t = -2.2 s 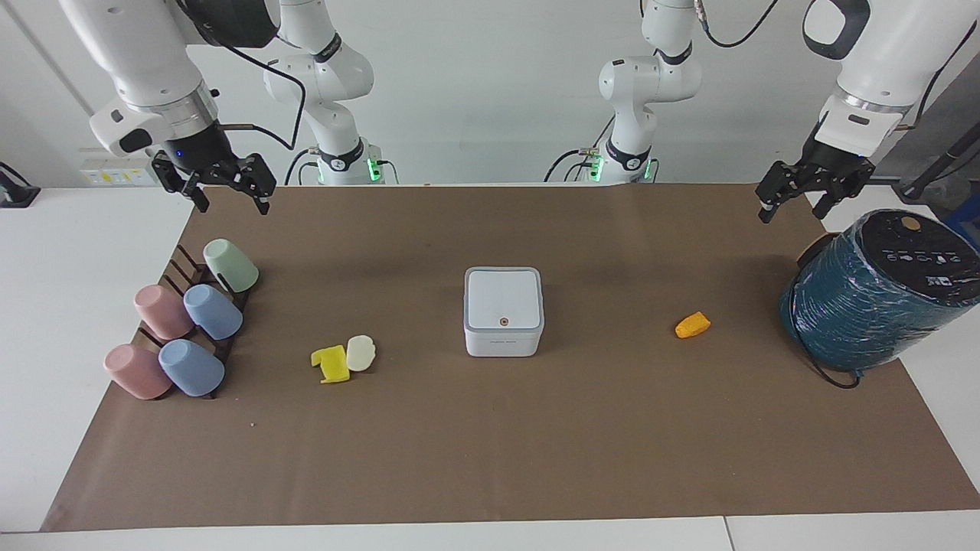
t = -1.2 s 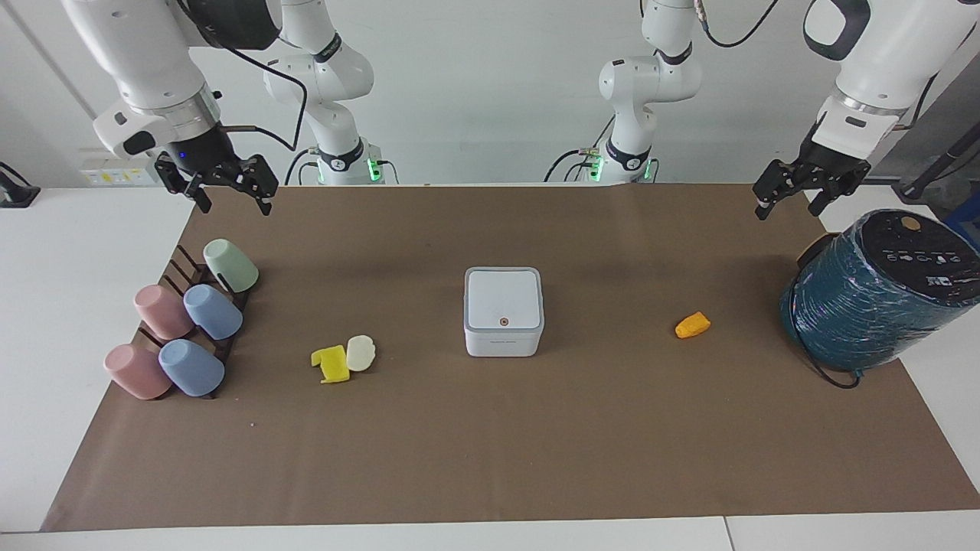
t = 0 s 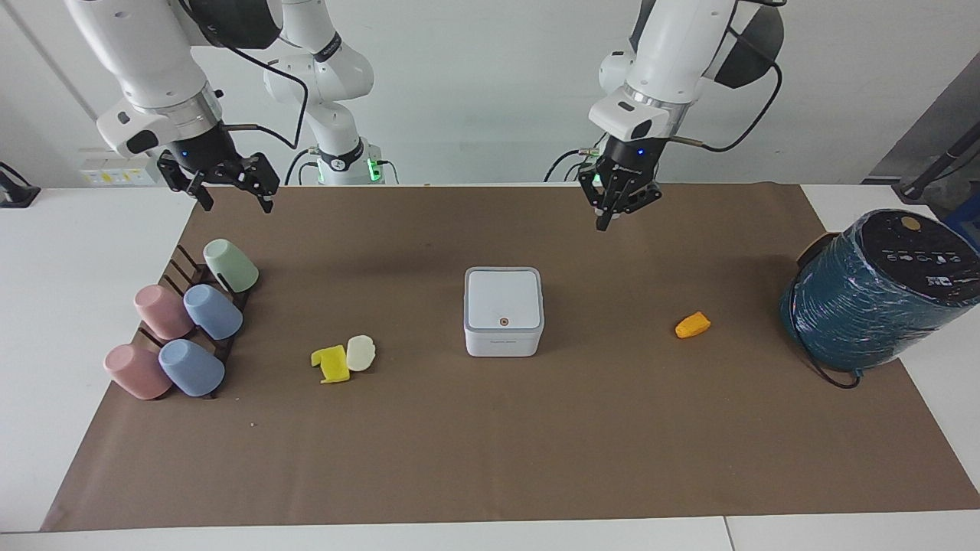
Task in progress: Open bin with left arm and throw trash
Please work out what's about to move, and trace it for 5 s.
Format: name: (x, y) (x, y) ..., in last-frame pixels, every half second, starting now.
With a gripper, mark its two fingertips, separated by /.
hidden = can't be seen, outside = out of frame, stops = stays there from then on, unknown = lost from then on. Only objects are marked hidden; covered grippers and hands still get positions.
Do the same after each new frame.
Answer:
white bin lid: (502, 298) (502, 298) (502, 298) (502, 297) (503, 282) (504, 263) stops
cream round scrap: (360, 354) (360, 354) (360, 354) (360, 353) (365, 351) (377, 344) (414, 322) (474, 294) (490, 291) (498, 307) (501, 312)
robot's left gripper: (603, 227)/(604, 227) (532, 284)/(533, 284) (514, 314)/(514, 315) (498, 319)/(499, 319) (515, 289)/(515, 289) (570, 243)/(570, 243) (637, 260)/(638, 260) (683, 298)/(712, 300) (684, 307)/(732, 319) (695, 325)/(740, 345) (686, 321)/(723, 346)
robot's right gripper: (211, 207)/(267, 209) (226, 241)/(280, 241) (303, 319)/(350, 310) (338, 358)/(382, 345) (357, 357)/(385, 347) (369, 353)/(377, 352) (418, 318)/(424, 317) (487, 288)/(492, 288) (489, 290)/(498, 290) (474, 290)/(513, 289) (463, 296)/(507, 294)

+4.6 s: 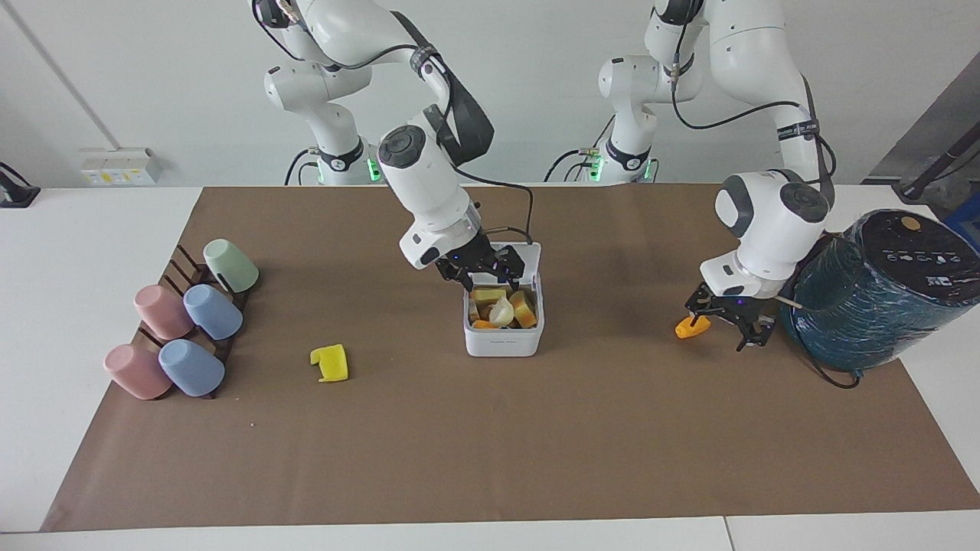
yellow scrap: (331, 363) (331, 363) (331, 363) (330, 363) (325, 364) (323, 365) (326, 336) (378, 324) (452, 304) (501, 297) (504, 298)
orange scrap: (692, 324) (692, 324) (697, 326) (696, 327) (653, 324) (561, 307) (506, 291) (485, 300) stops
robot's left gripper: (696, 326)/(739, 348) (683, 318)/(719, 344) (685, 321)/(708, 338) (696, 325)/(710, 335) (646, 320)/(659, 332) (553, 302)/(564, 315) (502, 282)/(515, 300) (504, 269)/(534, 305) (585, 260)/(625, 293) (644, 229)/(695, 247) (695, 224)/(746, 231)
robot's right gripper: (472, 289)/(514, 288) (438, 305)/(484, 303) (322, 343)/(372, 335) (315, 361)/(353, 348) (317, 366)/(333, 360) (323, 361)/(324, 360) (331, 330)/(332, 329) (383, 319)/(383, 319) (459, 298)/(459, 298) (506, 292)/(506, 292) (491, 290)/(518, 295)

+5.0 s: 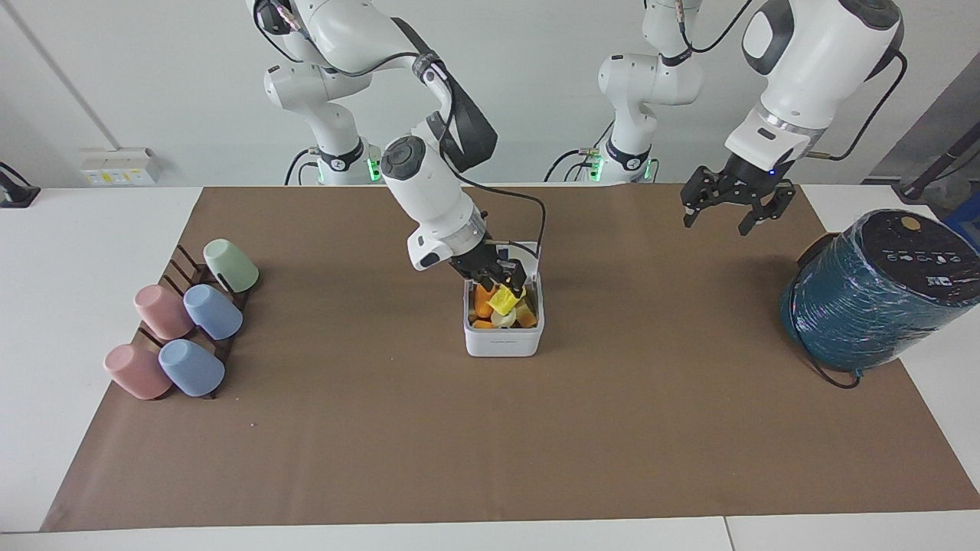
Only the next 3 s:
robot's left gripper: (692, 224)/(743, 231) (743, 216)/(795, 216) (765, 194)/(818, 193) (766, 192)/(818, 191) (767, 182)/(819, 181) (763, 175)/(816, 173) (764, 157)/(817, 155)
robot's right gripper: (492, 290)/(517, 295) (430, 300)/(476, 304) (292, 291)/(346, 291) (212, 213)/(267, 220) (212, 203)/(266, 209) (211, 189)/(266, 193) (208, 187)/(263, 188)

